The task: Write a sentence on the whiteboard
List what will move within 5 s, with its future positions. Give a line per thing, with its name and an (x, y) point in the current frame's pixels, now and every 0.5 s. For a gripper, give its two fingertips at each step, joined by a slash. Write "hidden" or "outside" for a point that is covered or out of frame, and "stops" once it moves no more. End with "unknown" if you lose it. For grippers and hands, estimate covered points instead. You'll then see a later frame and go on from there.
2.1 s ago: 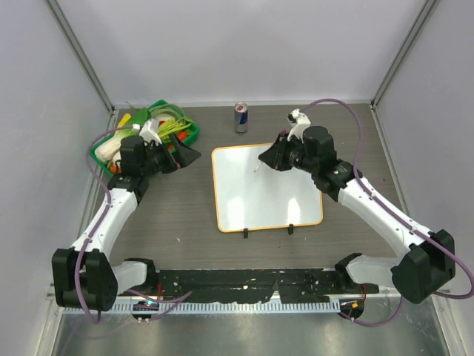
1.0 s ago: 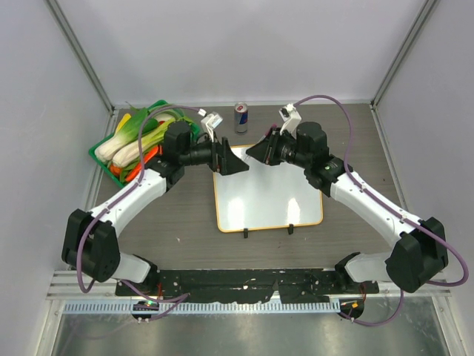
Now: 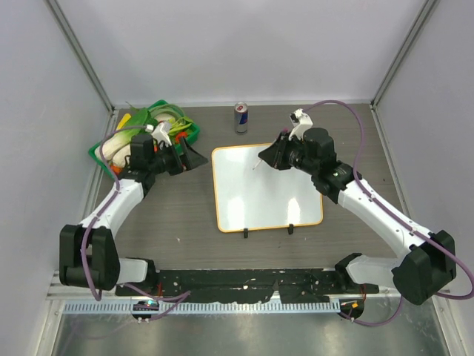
magenta marker pen: (270, 149) (268, 148) (260, 146) (253, 144) (247, 142) (244, 143) (241, 146) (240, 148) (244, 150) (244, 153) (242, 154)
robot's left gripper: (192, 165)/(207, 160) (214, 178)/(223, 171) (224, 174)/(227, 172) (227, 177)/(228, 176) (227, 179)/(228, 178) stops
robot's right gripper: (260, 155)/(263, 155) (262, 154)/(264, 154) (257, 154)/(259, 154) (240, 150)/(242, 149) (239, 144)/(242, 143) (237, 148)/(240, 147) (234, 150)/(236, 150) (234, 152)/(236, 152) (238, 155)/(241, 154) (239, 159)/(242, 158) (235, 160)/(238, 159)

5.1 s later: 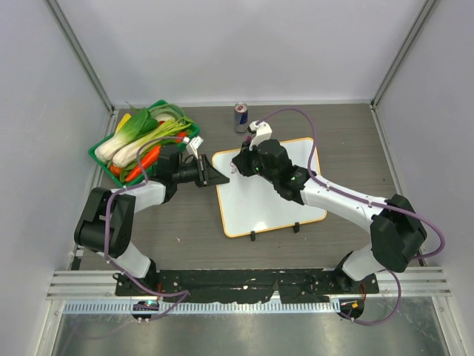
magenta marker pen: (241, 154) (245, 149) (248, 146) (248, 148) (249, 148) (251, 147) (254, 146) (252, 144) (251, 147) (254, 153) (256, 153)
robot's right gripper: (235, 159)/(238, 158) (235, 157)/(238, 157) (242, 151)/(244, 151) (241, 153)/(244, 152) (243, 153)/(246, 152) (247, 152)/(250, 151) (248, 151)/(251, 150) (246, 149)/(248, 148) (244, 152)/(247, 151) (248, 159)/(251, 159) (250, 159)/(253, 158)

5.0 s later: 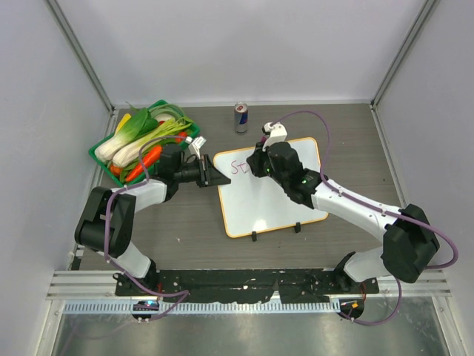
magenta marker pen: (256, 154) (258, 151) (259, 151) (260, 149) (261, 146) (260, 147) (259, 151) (261, 151) (263, 148) stops
robot's right gripper: (250, 159)/(253, 158) (252, 155)/(255, 155) (253, 155)/(256, 154) (256, 153)/(259, 153) (256, 151)/(259, 151) (254, 153)/(256, 152) (254, 157)/(257, 156) (256, 156)/(259, 156) (258, 155)/(261, 154) (258, 151)/(261, 150) (260, 155)/(263, 155)

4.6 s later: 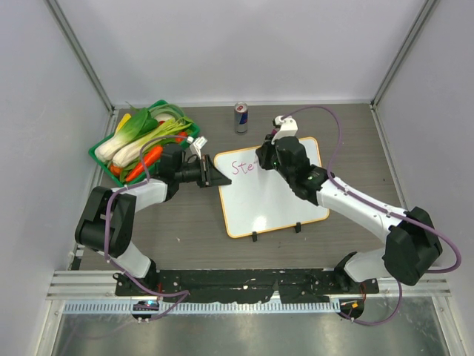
magenta marker pen: (265, 145) (266, 151) (266, 156) (266, 149) (265, 145) (268, 145) (271, 147) (271, 150) (274, 147) (288, 140) (293, 142)
robot's right gripper: (259, 151)/(261, 151) (261, 158)/(264, 158) (260, 164)/(263, 163) (260, 154)/(263, 154) (258, 150)/(261, 150) (261, 149)/(264, 149) (265, 151)/(268, 151) (264, 155)/(267, 155) (262, 154)/(264, 155) (282, 143)/(285, 143) (285, 145)/(288, 145)

